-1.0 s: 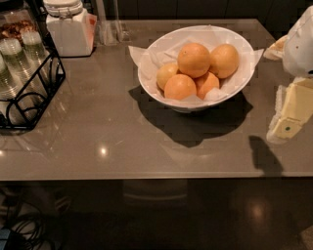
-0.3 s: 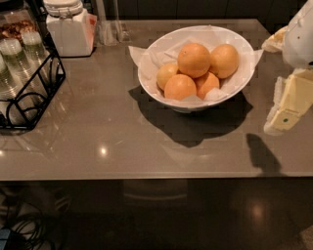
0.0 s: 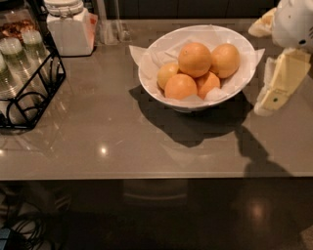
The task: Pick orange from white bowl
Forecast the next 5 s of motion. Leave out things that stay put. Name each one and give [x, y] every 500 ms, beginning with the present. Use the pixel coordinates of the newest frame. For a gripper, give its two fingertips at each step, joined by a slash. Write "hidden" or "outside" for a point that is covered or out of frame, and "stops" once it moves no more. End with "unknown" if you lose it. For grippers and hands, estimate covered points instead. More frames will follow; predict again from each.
white gripper with cream fingers: [261, 111]/[250, 31] [246, 89]/[234, 14] [244, 83]/[234, 6] [220, 77]/[208, 10] [194, 77]/[179, 21] [194, 78]/[182, 22] [197, 80]/[190, 28] [193, 81]/[187, 39] [189, 78]/[187, 47] [189, 75]/[187, 49] [189, 74]/[187, 49]

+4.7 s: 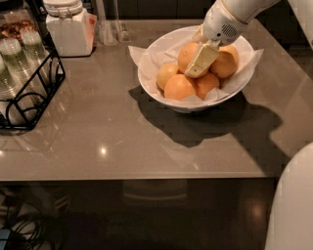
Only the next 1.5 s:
orange: [194, 60] [194, 60] [197, 59] [208, 68]
white gripper with cream fingers: [189, 74]/[187, 49] [189, 74]/[187, 49] [192, 74]/[190, 47] [204, 84]/[199, 53]

